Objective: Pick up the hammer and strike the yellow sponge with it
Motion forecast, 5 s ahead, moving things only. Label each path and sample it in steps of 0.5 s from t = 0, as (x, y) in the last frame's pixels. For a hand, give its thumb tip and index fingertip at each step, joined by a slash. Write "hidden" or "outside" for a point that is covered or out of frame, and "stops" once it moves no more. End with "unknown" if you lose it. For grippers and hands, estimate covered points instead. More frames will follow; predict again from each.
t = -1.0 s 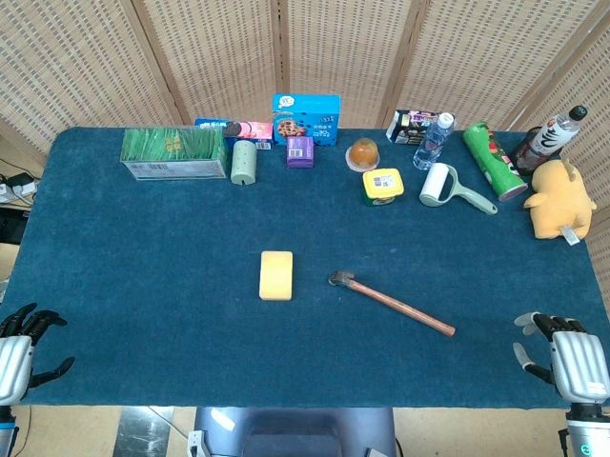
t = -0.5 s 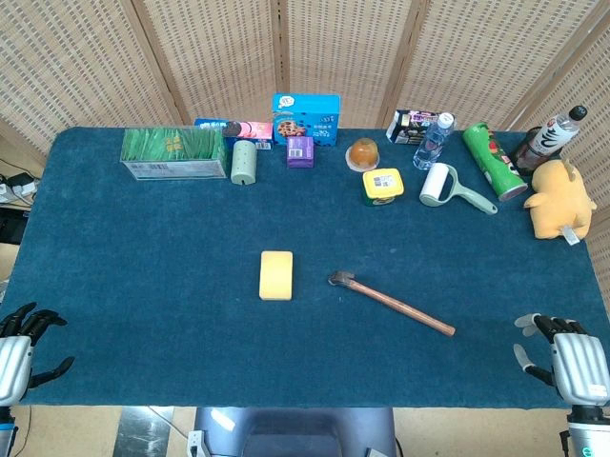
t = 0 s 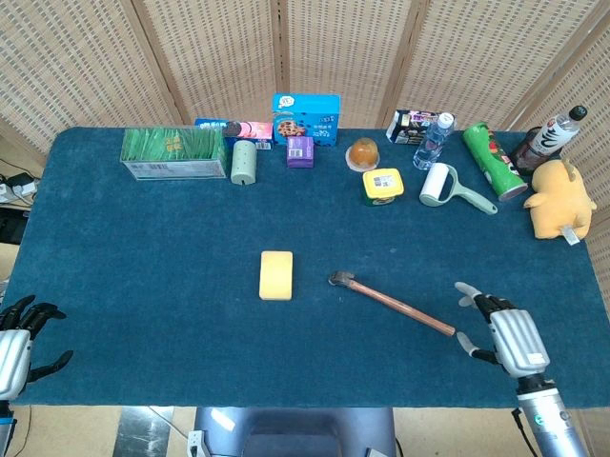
claw hammer with wooden handle: (389, 301) (389, 301) (389, 301) (389, 303) (378, 297) (348, 293) (332, 292) (331, 293) (323, 292) (322, 292) (340, 293)
left robot hand: (72, 351)/(66, 316) (69, 345)/(63, 309) (56, 343)/(50, 309) (46, 346)/(38, 312) (41, 351)/(31, 316) (47, 351)/(38, 317) (44, 355)/(36, 320) (42, 356)/(33, 321) (49, 355)/(42, 321) stops
right robot hand: (458, 333)/(456, 285) (404, 323)/(396, 271) (382, 316)/(375, 277) (368, 305)/(367, 284) (354, 292)/(359, 280) (330, 290)/(341, 281) (308, 292)/(316, 282) (306, 295)/(308, 283) (303, 295)/(308, 283) (303, 294)/(310, 283) (313, 295)/(315, 283)

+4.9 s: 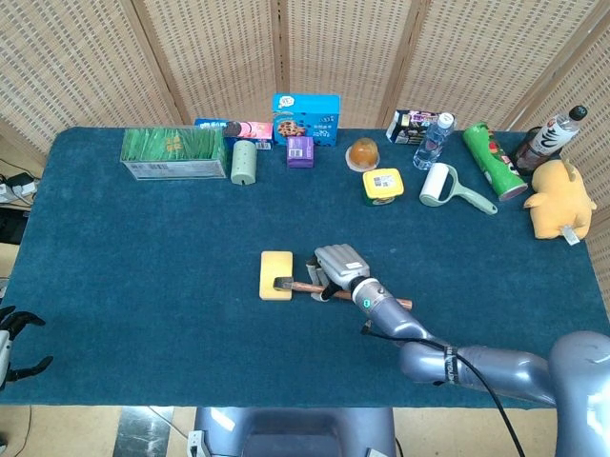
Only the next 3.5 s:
claw hammer with wooden handle: (340, 293) (340, 294) (374, 293) (402, 295) (412, 291) stops
left robot hand: (52, 357)/(45, 323) (53, 356)/(47, 322) (63, 357)/(58, 322) (69, 359)/(65, 323) (73, 360)/(69, 326) (73, 361)/(70, 327) (70, 352)/(64, 318) (71, 350)/(65, 316)
right robot hand: (313, 294)/(315, 283) (313, 296)/(315, 284) (345, 292)/(348, 281) (373, 293)/(376, 281) (388, 296)/(382, 267) (397, 290)/(386, 253) (435, 272)/(438, 266) (485, 313)/(489, 308)

